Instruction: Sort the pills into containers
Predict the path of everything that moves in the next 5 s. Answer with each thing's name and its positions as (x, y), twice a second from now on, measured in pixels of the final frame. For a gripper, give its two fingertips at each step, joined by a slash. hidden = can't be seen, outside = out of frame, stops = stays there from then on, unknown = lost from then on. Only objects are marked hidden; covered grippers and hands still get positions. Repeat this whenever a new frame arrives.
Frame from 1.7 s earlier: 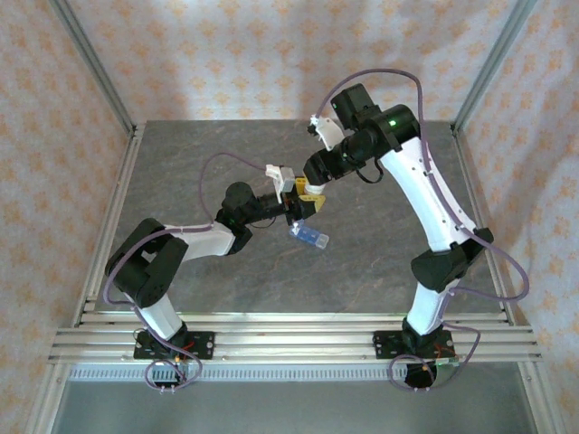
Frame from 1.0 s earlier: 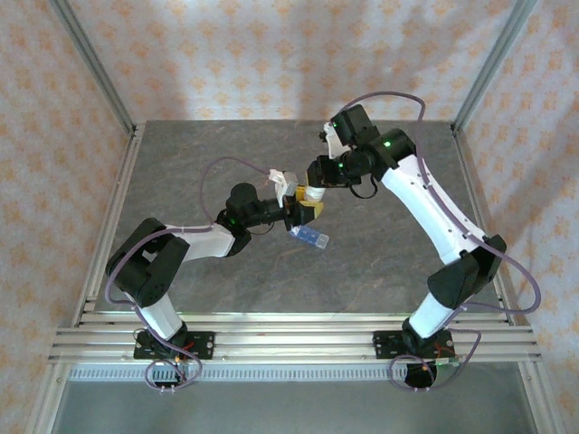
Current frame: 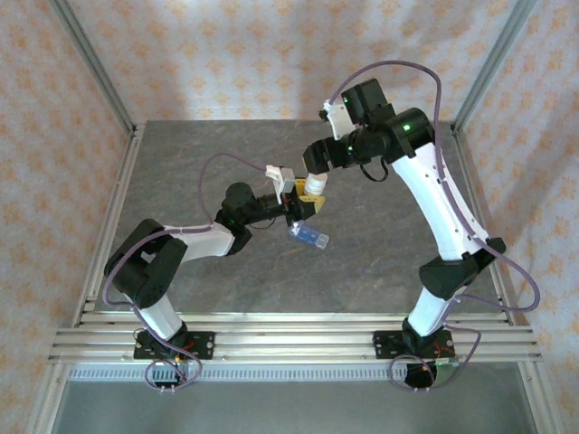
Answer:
robot's right gripper: (309, 164)/(334, 155) (313, 179)/(333, 167) (311, 180)/(326, 171) (313, 181)/(322, 179) (310, 182)/(322, 181) (299, 162)/(324, 160) (310, 175)/(333, 164) (310, 187)/(328, 175) (312, 185)/(323, 178) (314, 186)/(323, 184) (303, 173)/(324, 173)

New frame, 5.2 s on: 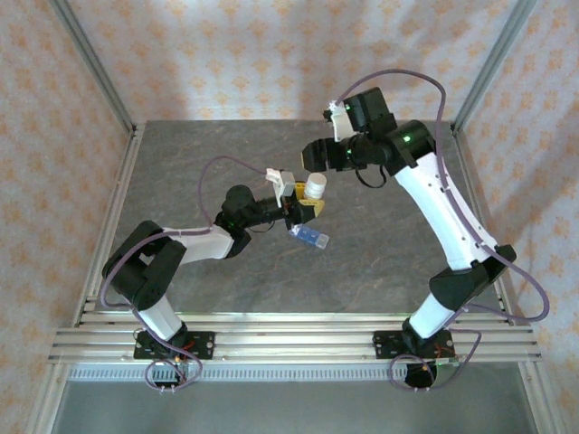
robot's left gripper: (319, 190)/(323, 201) (321, 190)/(324, 201) (321, 191)/(325, 201) (321, 195)/(324, 205) (320, 194)/(324, 204) (320, 189)/(324, 200) (320, 189)/(324, 200) (320, 190)/(324, 201) (321, 189)/(324, 200) (320, 192)/(324, 202) (309, 180)/(323, 205)
robot's right gripper: (306, 162)/(329, 159) (308, 180)/(327, 171) (312, 182)/(322, 177) (313, 182)/(321, 181) (312, 178)/(321, 177) (309, 153)/(332, 152) (312, 161)/(337, 153) (312, 178)/(335, 169) (310, 183)/(326, 177) (311, 183)/(320, 181) (317, 177)/(327, 177)

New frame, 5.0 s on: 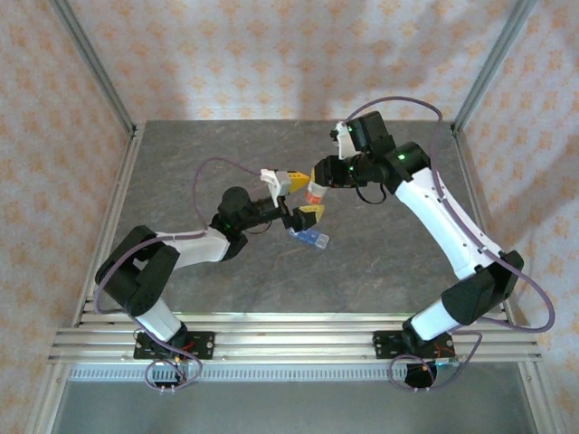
white pill bottle with orange label: (317, 189) (336, 178) (358, 186) (363, 198) (365, 206) (365, 205) (365, 205) hidden (365, 205) stops
robot's left gripper: (310, 180)/(323, 205) (298, 190)/(314, 215) (284, 186)/(306, 208) (272, 180)/(298, 198) (266, 177)/(294, 192) (264, 177)/(293, 191) (269, 169)/(289, 179) (291, 175)/(291, 175) (284, 174)/(285, 174) (283, 176)/(283, 176) (281, 178)/(281, 179)
robot's right gripper: (317, 177)/(327, 177) (336, 166)/(346, 166) (358, 176)/(368, 177) (363, 186)/(372, 188) (363, 195)/(372, 197) (359, 196)/(378, 200) (343, 187)/(361, 191) (322, 224)/(340, 224) (305, 254)/(322, 251) (302, 257)/(319, 254) (310, 244)/(326, 243)

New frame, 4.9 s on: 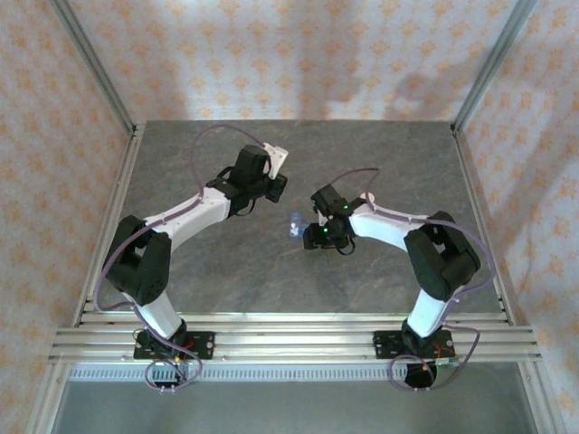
robot's left gripper: (282, 178)/(282, 178) (281, 180)/(282, 180) (285, 184)/(285, 184) (290, 188)/(290, 189) (294, 196)/(294, 196) (295, 208)/(295, 208) (298, 215)/(298, 215) (297, 225)/(297, 226) (296, 229)/(296, 229) stops
robot's right gripper: (309, 245)/(326, 244) (314, 228)/(332, 228) (322, 228)/(340, 227) (321, 229)/(339, 228) stops

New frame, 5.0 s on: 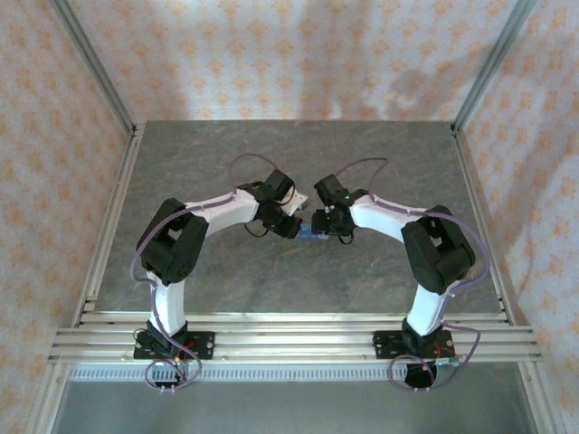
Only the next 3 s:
robot's left gripper: (296, 233)/(296, 233) (301, 214)/(302, 214) (276, 173)/(286, 178) (217, 168)/(252, 175) (175, 181)/(212, 180) (179, 205)/(212, 206) (182, 205)/(214, 206)
robot's right gripper: (319, 229)/(335, 230) (319, 229)/(335, 229) (317, 218)/(333, 219) (354, 166)/(385, 176) (424, 175)/(451, 198) (426, 188)/(455, 207) (405, 203)/(434, 216)

